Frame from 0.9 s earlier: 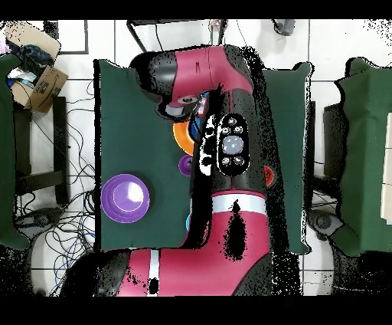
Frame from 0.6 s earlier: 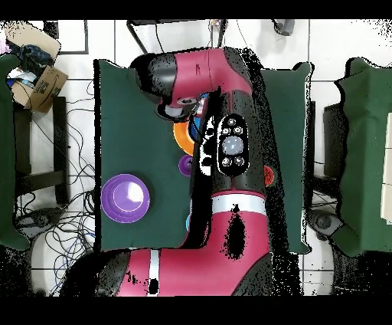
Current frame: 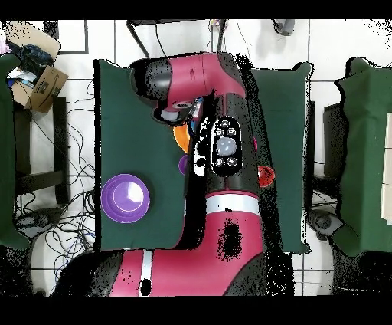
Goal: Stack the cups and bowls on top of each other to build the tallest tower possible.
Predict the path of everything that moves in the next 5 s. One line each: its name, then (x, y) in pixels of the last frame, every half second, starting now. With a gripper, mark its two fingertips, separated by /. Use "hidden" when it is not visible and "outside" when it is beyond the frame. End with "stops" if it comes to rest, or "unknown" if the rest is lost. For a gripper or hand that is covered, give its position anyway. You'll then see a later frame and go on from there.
gripper: (194, 117)/(194, 117) (191, 124)/(191, 124) (194, 129)/(194, 129) (193, 128)/(193, 128) (190, 127)/(190, 127) (184, 126)/(195, 127) (187, 126)/(199, 128) (187, 125)/(199, 128) (185, 125)/(198, 127) (188, 121)/(201, 124) (188, 115)/(202, 118)

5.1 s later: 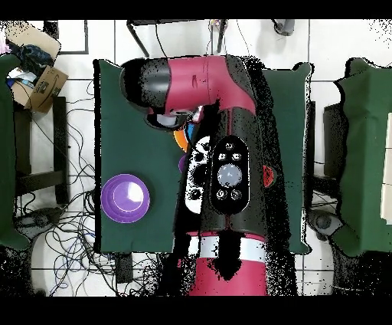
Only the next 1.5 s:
gripper: (187, 114)/(200, 118) (166, 113)/(180, 116) (140, 120)/(153, 125) (140, 121)/(152, 126)

